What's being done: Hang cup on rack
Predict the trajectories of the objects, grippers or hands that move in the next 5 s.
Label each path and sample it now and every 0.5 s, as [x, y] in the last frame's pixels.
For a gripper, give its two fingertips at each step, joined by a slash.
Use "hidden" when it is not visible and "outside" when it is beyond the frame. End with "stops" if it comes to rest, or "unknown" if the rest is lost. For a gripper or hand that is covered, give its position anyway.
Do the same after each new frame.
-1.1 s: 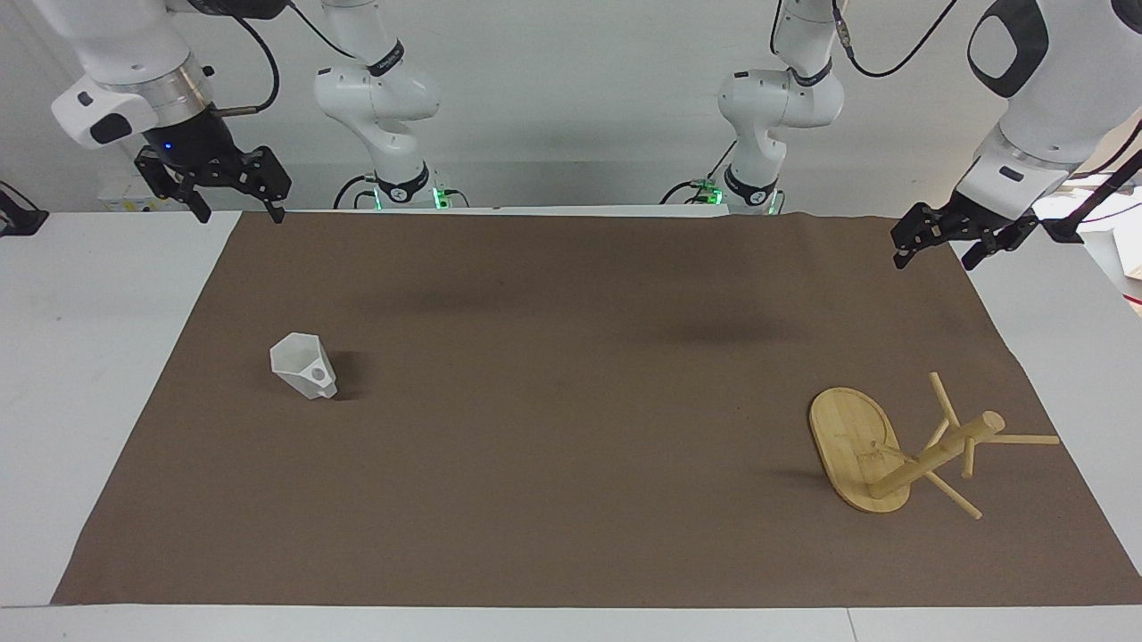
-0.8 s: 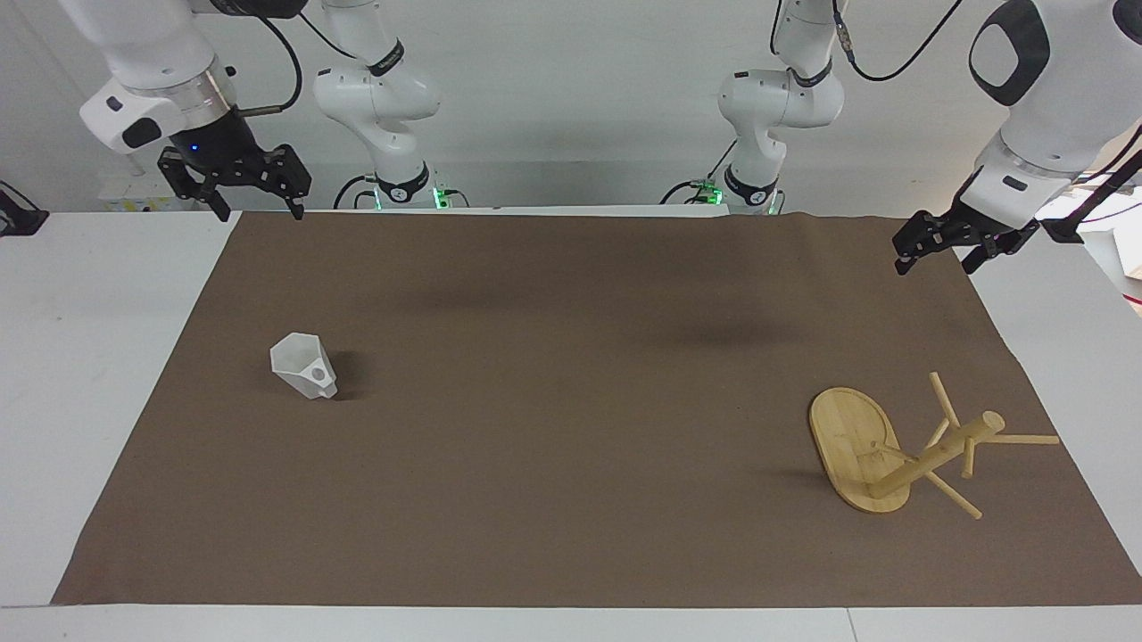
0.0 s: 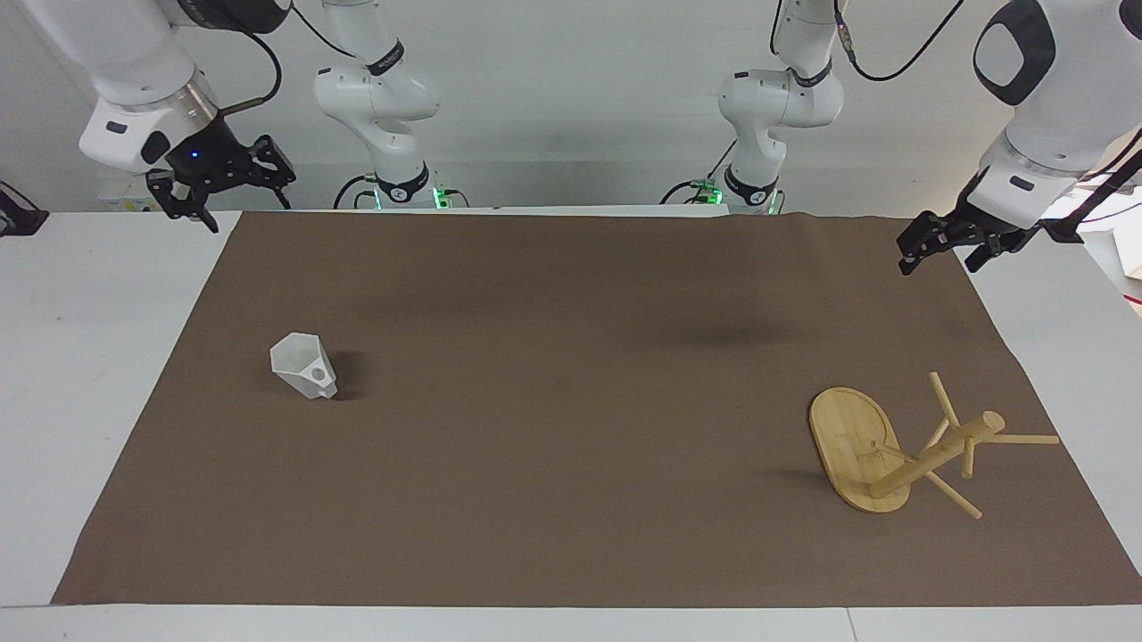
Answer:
white faceted cup: [303, 366] [303, 366] [303, 366] [303, 366] [304, 366] [305, 366] [318, 373] [320, 372] [331, 368] [409, 371] [540, 385]
robot's left gripper: [910, 268]/[972, 265] [910, 268]/[972, 265] [910, 268]/[972, 265] [910, 268]/[972, 265] [910, 268]/[972, 265] [910, 268]/[972, 265] [910, 268]/[972, 265] [907, 268]/[969, 265] [899, 267]/[961, 265] [880, 268]/[942, 266] [761, 302]/[811, 286]
robot's right gripper: [221, 225]/[287, 206] [205, 284]/[254, 238] [214, 365]/[236, 314] [238, 380]/[254, 335] [263, 401]/[275, 358] [289, 399]/[296, 360] [326, 399]/[326, 361] [333, 394]/[333, 357] [344, 391]/[343, 360] [428, 398]/[426, 360] [546, 415]/[548, 373]

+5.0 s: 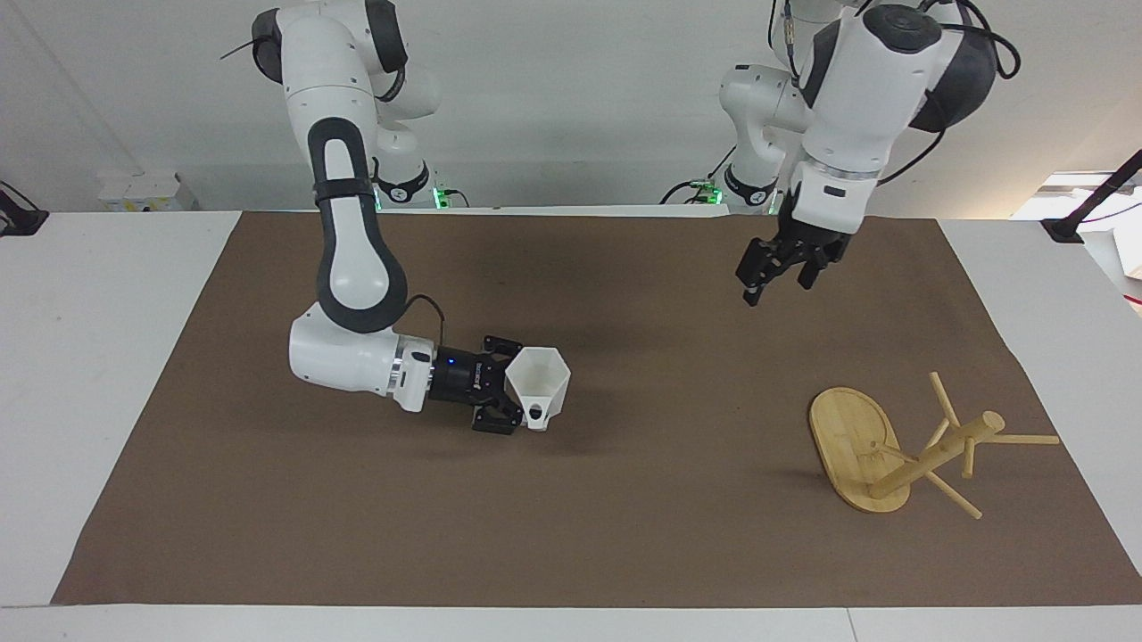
white faceted cup: [539, 385] [571, 387] [592, 381] [596, 380] [598, 380] [604, 380] [633, 385] [759, 430] [811, 437] [854, 440] [871, 449]
robot's left gripper: [768, 302]/[819, 286] [646, 317]/[693, 300] [617, 356]/[664, 335] [615, 367]/[661, 346] [620, 376]/[632, 372] [624, 376]/[626, 375] [657, 378]/[660, 377] [782, 419]/[784, 418] [826, 425]/[827, 424] [863, 423]/[864, 422] [888, 420]/[889, 418]
robot's right gripper: [543, 415]/[545, 373] [578, 417]/[580, 375] [602, 407]/[602, 368] [601, 409]/[601, 369] [604, 407]/[603, 368] [604, 408]/[603, 368] [568, 424]/[573, 373] [444, 436]/[455, 383] [351, 403]/[381, 347] [312, 337]/[357, 295] [261, 269]/[323, 251]

